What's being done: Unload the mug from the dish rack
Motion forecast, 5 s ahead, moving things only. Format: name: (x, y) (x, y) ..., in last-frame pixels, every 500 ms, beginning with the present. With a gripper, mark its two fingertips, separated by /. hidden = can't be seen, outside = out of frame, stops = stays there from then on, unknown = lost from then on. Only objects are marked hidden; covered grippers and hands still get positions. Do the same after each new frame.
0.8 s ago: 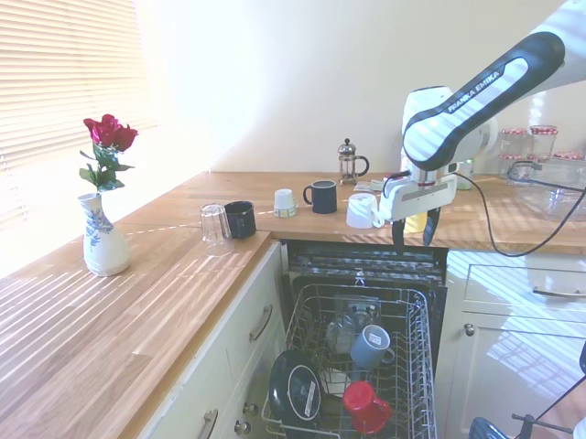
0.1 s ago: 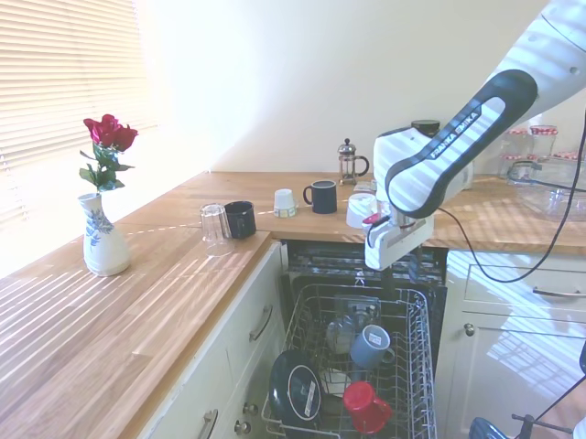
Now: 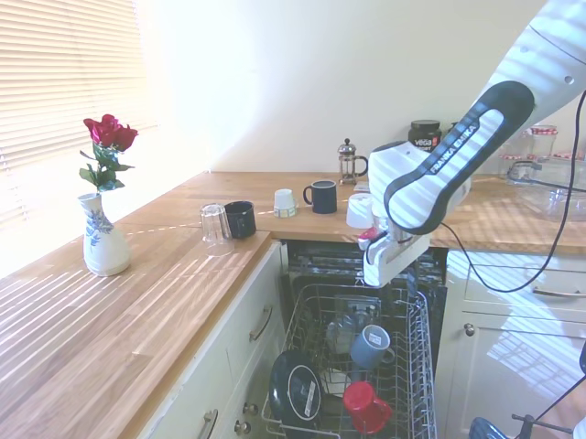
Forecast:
red mug: (367, 407) (367, 407) (367, 407) (367, 407) (367, 407) (367, 407) (365, 406) (361, 405) (353, 378) (352, 303) (354, 231)
gripper: (412, 296)/(393, 315) (402, 359)/(389, 386) (395, 385)/(384, 414) (395, 392)/(385, 422) (394, 394)/(386, 424) (385, 400)/(379, 422) (385, 411)/(383, 418) (382, 410)/(382, 411) (375, 385)/(375, 385) (368, 318)/(368, 318) (378, 231)/(378, 231)

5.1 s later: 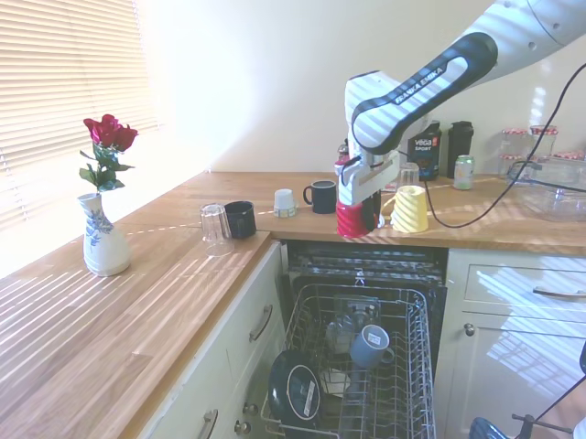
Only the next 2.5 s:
red mug: (354, 218) (337, 206) (332, 211) stops
gripper: (371, 225)/(371, 225) (349, 212)/(349, 212) (347, 219)/(347, 219) (346, 215)/(346, 215) (345, 216)/(345, 216) (349, 200)/(342, 204)

